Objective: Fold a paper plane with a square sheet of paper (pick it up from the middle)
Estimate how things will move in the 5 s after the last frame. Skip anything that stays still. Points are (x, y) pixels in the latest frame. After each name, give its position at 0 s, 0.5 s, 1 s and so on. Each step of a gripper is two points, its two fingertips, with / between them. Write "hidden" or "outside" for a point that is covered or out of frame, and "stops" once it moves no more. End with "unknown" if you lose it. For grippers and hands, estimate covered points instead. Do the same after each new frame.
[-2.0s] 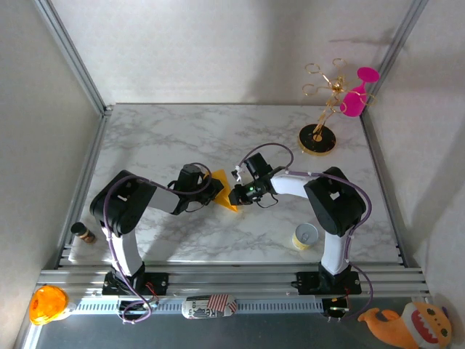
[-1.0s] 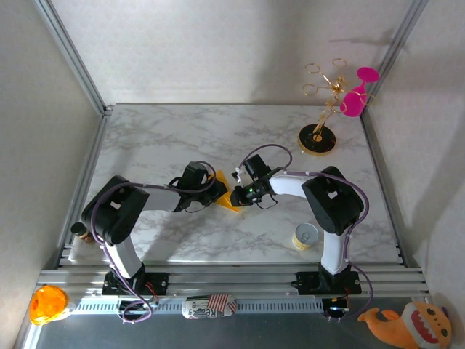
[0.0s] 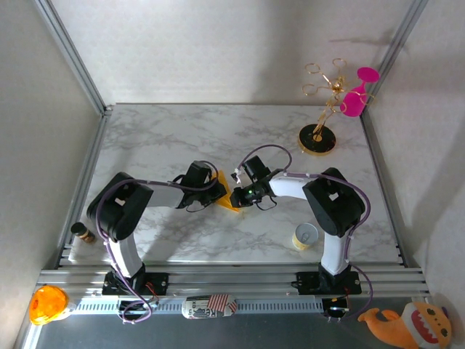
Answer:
robot's left gripper: (224, 193)/(225, 192) (213, 186)/(214, 185) (208, 180)/(209, 179) (197, 168)/(198, 167) (224, 188)/(225, 188) (227, 194)/(228, 193) (227, 194)/(228, 194) (229, 193)/(230, 192) (231, 200)/(232, 199) (225, 194)/(226, 193) (209, 182)/(210, 181)

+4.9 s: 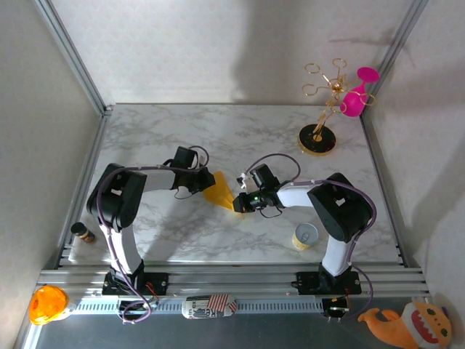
orange folded paper: (218, 190) (218, 190) (218, 190) (218, 188) (218, 188) (218, 188) (218, 188) (218, 188) (218, 188) (218, 188) (220, 174)
robot's left gripper: (212, 184)/(214, 183) (190, 172)/(191, 171) (209, 172)/(211, 171) (218, 187)/(220, 186) (219, 186)/(220, 185) (219, 186)/(219, 186) (219, 186)/(220, 185) (213, 171)/(221, 166) (190, 189)/(197, 180) (190, 188)/(197, 179) (195, 180)/(202, 169)
robot's right gripper: (235, 212)/(235, 212) (235, 212)/(235, 212) (233, 208)/(233, 208) (229, 200)/(230, 200) (230, 201)/(230, 201) (236, 208)/(237, 208) (243, 213)/(244, 213) (237, 182)/(244, 182) (223, 179)/(229, 179) (222, 183)/(224, 183) (225, 167)/(226, 167)

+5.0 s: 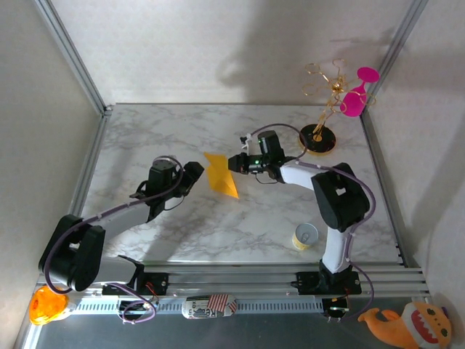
orange folded paper: (220, 174) (219, 166) (218, 164) (216, 163) (215, 163) (211, 166) (208, 169) (209, 174) (209, 176) (208, 180) (209, 181)
robot's left gripper: (195, 179)/(202, 168) (214, 166)/(218, 160) (218, 164)/(220, 160) (219, 159)/(220, 157) (216, 159)/(216, 159) (196, 153)/(197, 152) (193, 164)/(194, 165) (206, 178)/(209, 179) (220, 178)/(229, 179) (224, 180)/(231, 179) (204, 186)/(209, 184)
robot's right gripper: (225, 166)/(226, 166) (225, 157)/(225, 157) (224, 156)/(224, 156) (224, 155)/(224, 156) (236, 148)/(241, 153) (259, 137)/(280, 139) (270, 141)/(294, 143) (276, 141)/(298, 146) (276, 141)/(296, 148) (275, 143)/(294, 151) (269, 148)/(286, 156)

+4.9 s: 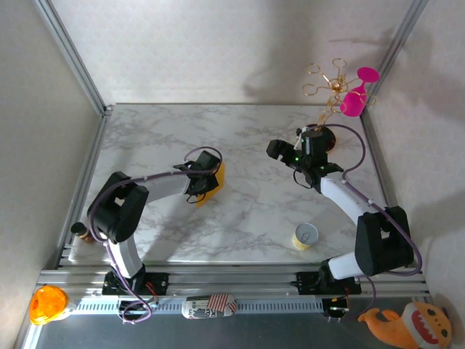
orange folded paper: (207, 181) (219, 183) (231, 185) (237, 186) (236, 186) (235, 186) (235, 186) (235, 186) (235, 186) (237, 184) (247, 178)
robot's left gripper: (205, 185)/(209, 183) (214, 186)/(218, 184) (232, 190)/(237, 189) (229, 192)/(231, 192) (226, 194)/(228, 193) (227, 194)/(228, 193) (227, 194)/(228, 193) (226, 194)/(228, 193) (226, 194)/(228, 192) (225, 192)/(228, 190) (224, 184)/(240, 186)
robot's right gripper: (270, 147)/(287, 155) (267, 151)/(283, 159) (267, 159)/(282, 169) (265, 166)/(279, 177) (252, 179)/(263, 190) (244, 193)/(252, 202) (242, 193)/(246, 198) (240, 189)/(244, 193) (240, 191)/(242, 193) (241, 190)/(241, 190) (250, 179)/(251, 180)

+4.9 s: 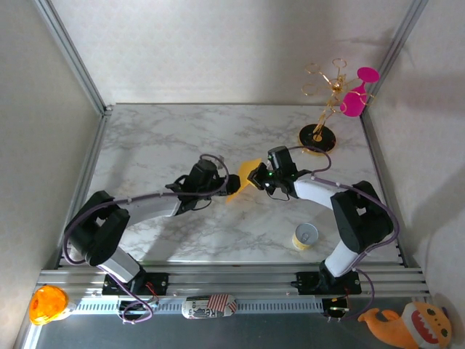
orange folded paper: (246, 177) (249, 180) (252, 182) (252, 184) (254, 187) stops
robot's left gripper: (223, 181)/(238, 180) (233, 189)/(246, 199) (239, 191)/(246, 197) (241, 195)/(243, 196) (244, 198)/(244, 198) (245, 199)/(245, 199) (250, 197)/(250, 197) (253, 199)/(253, 199) (252, 201)/(252, 201) (252, 200)/(252, 200) (248, 201)/(250, 201)
robot's right gripper: (249, 179)/(249, 180) (252, 183)/(253, 183) (252, 183)/(253, 183) (251, 184)/(254, 188) (253, 178)/(262, 190) (256, 174)/(268, 188) (259, 174)/(272, 183) (259, 182)/(274, 188) (259, 187)/(273, 192) stops

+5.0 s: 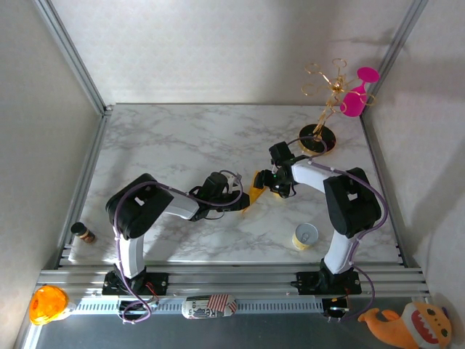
robot's right gripper: (259, 188)/(275, 194) (258, 188)/(275, 194) (258, 189)/(275, 195) (259, 190)/(275, 195) (259, 190)/(275, 195) (259, 190)/(275, 195) (258, 190)/(275, 196) (256, 181)/(272, 186) (251, 188)/(254, 189) (250, 192)/(252, 193) (252, 192)/(254, 193)

